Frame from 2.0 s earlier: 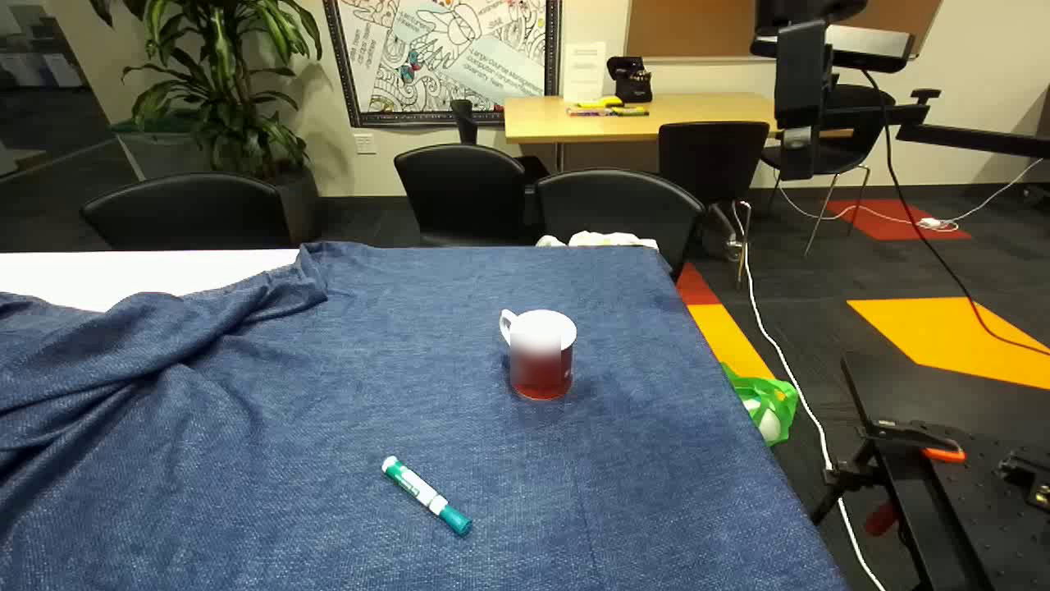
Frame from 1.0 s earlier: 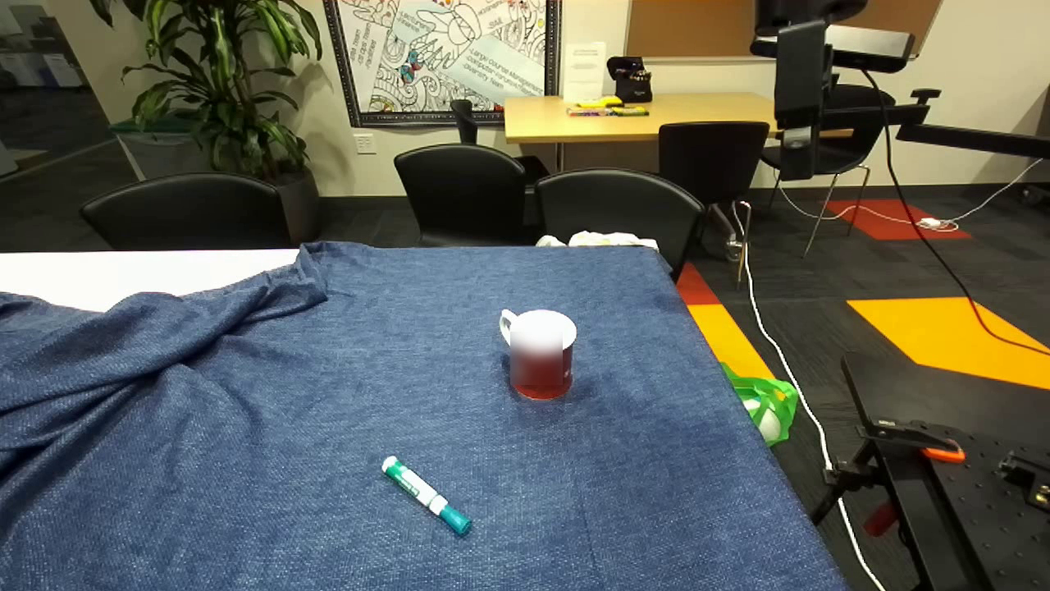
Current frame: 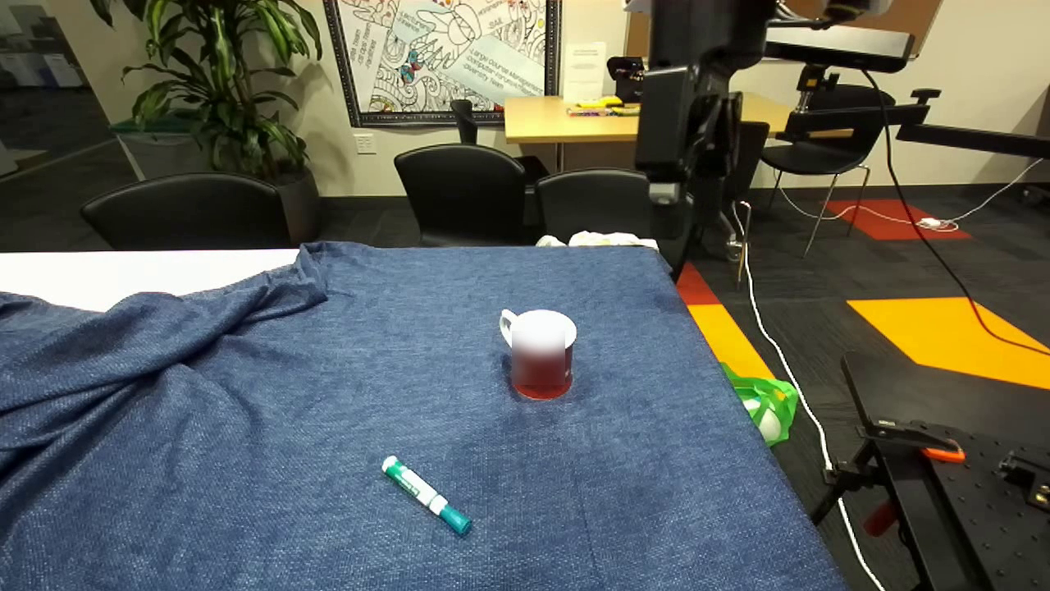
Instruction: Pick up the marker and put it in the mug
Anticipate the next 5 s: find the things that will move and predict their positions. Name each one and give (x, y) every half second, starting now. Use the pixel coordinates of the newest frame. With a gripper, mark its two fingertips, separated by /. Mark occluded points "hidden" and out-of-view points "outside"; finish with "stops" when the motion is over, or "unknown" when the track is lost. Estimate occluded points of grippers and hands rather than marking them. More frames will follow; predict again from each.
gripper: (701, 222)/(668, 236) (606, 271)/(546, 295) (560, 325)/(496, 368) (554, 326)/(490, 369) (517, 362)/(454, 415) (470, 406)/(410, 469) (458, 434)/(400, 494) (459, 440)/(405, 495) (446, 453)/(401, 498) (441, 460)/(402, 499) (436, 472)/(413, 496)

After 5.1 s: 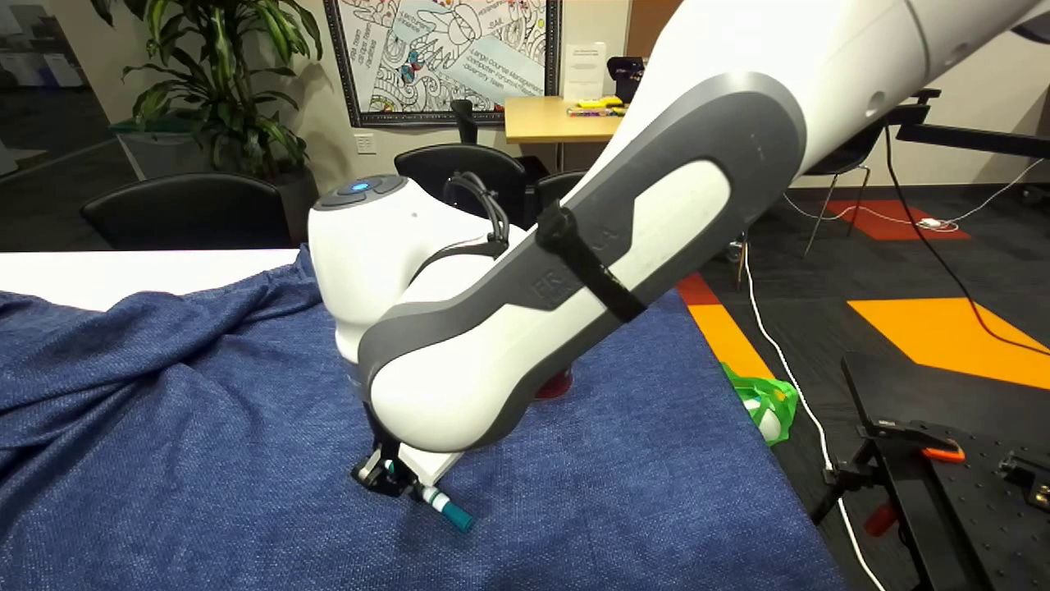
green and white marker: (428, 494) (436, 471) (444, 448) (466, 431) (479, 402) (482, 363) (490, 329) hidden hidden hidden hidden
gripper: (434, 474)/(415, 494) (424, 476)/(412, 489) (434, 441)/(422, 454) (468, 402)/(455, 416) (473, 391)/(460, 404) (480, 344)/(465, 353) (491, 320)/(475, 324) (519, 281)/(504, 282) (542, 262)/(527, 262) (559, 249)/(544, 249) (557, 235)/(543, 235)

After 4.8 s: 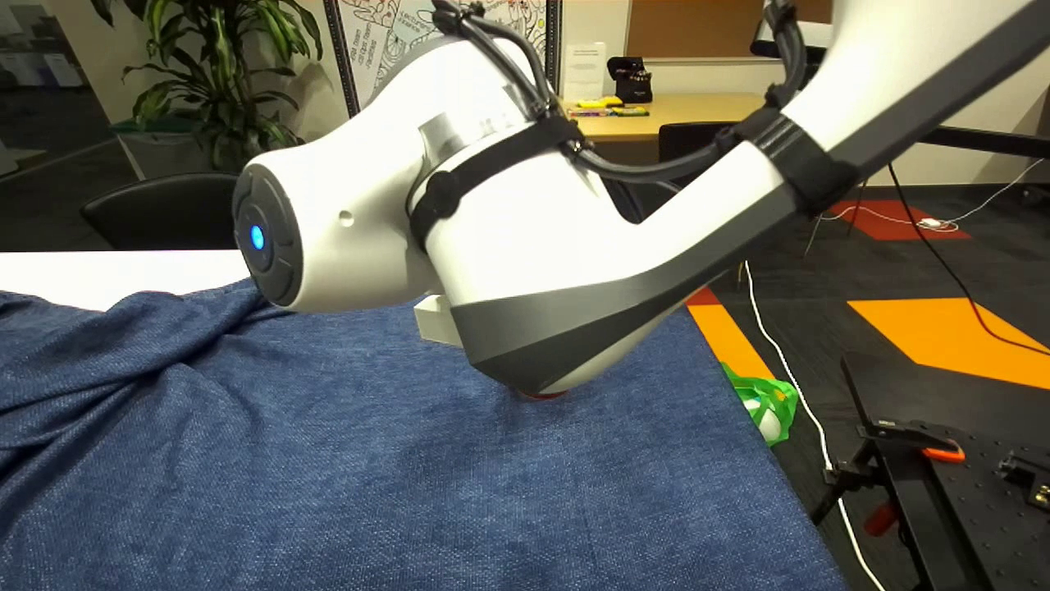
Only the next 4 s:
green and white marker: hidden hidden (530, 276) (535, 296) (538, 326) hidden hidden hidden (538, 340)
gripper: (564, 237)/(550, 236) (548, 243)/(534, 243) (537, 266)/(523, 266) (538, 285)/(526, 285) (549, 303)/(534, 303) (560, 305)/(513, 305) (547, 263)/(486, 255) (566, 187)/(499, 174) (574, 174)/(504, 158)

